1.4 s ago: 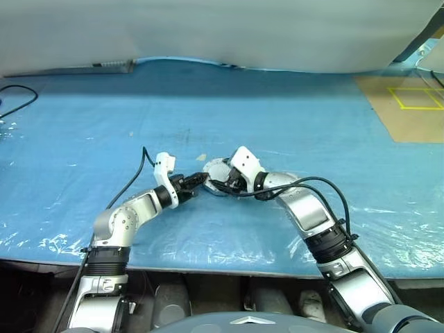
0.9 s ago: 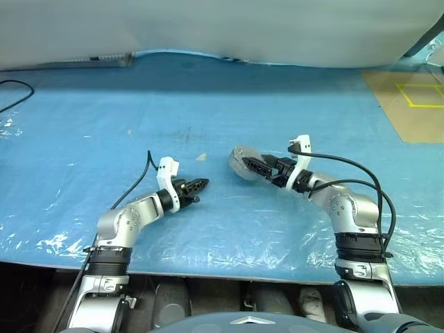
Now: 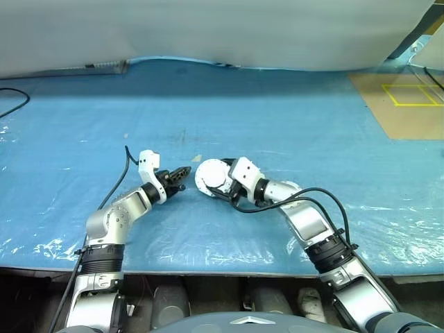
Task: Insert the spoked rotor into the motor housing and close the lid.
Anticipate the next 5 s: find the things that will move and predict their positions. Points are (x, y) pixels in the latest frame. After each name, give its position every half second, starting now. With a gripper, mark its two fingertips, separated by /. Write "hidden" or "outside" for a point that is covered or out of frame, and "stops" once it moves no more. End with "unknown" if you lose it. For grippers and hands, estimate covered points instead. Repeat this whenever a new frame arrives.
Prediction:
left gripper: (191, 167)/(189, 171) (199, 166)/(195, 173) (206, 164)/(201, 174) (213, 163)/(207, 175) (214, 164)/(207, 175) (215, 163)/(208, 174) (214, 162)/(208, 173) (198, 166)/(194, 172) (186, 169)/(184, 173) (186, 167)/(184, 171) (193, 171)/(190, 175)
right gripper: (206, 187)/(221, 160) (205, 186)/(220, 160) (204, 186)/(219, 160) (203, 185)/(218, 160) (201, 180)/(217, 159) (196, 177)/(214, 159) (196, 176)/(214, 157) (196, 173)/(214, 153) (197, 174)/(214, 154) (199, 177)/(213, 157) (200, 177)/(212, 158)

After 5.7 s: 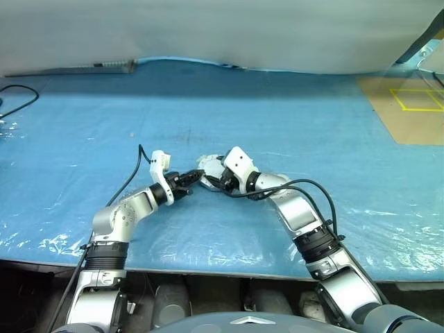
round grey motor housing with lid: (214, 173) (216, 173) (220, 174) (220, 176) (215, 178) (212, 176) (208, 168) (206, 160) (204, 155) (200, 154) (198, 151)
left gripper: (205, 171)/(201, 176) (203, 170)/(201, 175) (209, 169)/(206, 174) (209, 169)/(207, 174) (205, 166)/(202, 171) (195, 157)/(192, 163) (186, 151)/(181, 164) (192, 149)/(190, 167) (194, 148)/(194, 168) (194, 152)/(194, 170) (196, 148)/(194, 165)
right gripper: (205, 176)/(216, 157) (194, 159)/(214, 144) (219, 158)/(238, 158) (221, 168)/(233, 181) (224, 179)/(228, 189) (221, 177)/(226, 188) (217, 171)/(223, 180) (215, 164)/(220, 173) (213, 160)/(217, 169) (210, 159)/(215, 167) (209, 164)/(217, 166)

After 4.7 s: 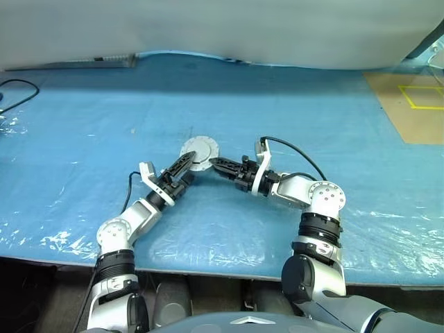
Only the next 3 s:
round grey motor housing with lid: (200, 153) (198, 150) (195, 146) (195, 137) (188, 137) (180, 142) (180, 144)
left gripper: (196, 151)/(194, 171) (197, 145)/(194, 161) (198, 139)/(193, 152) (201, 128)/(195, 139) (194, 124)/(184, 134) (183, 160)/(166, 161) (183, 180)/(162, 174)
right gripper: (209, 160)/(214, 168) (210, 166)/(220, 165) (210, 173)/(226, 162) (211, 178)/(231, 159) (210, 185)/(230, 165) (213, 187)/(233, 170) (216, 187)/(237, 171)

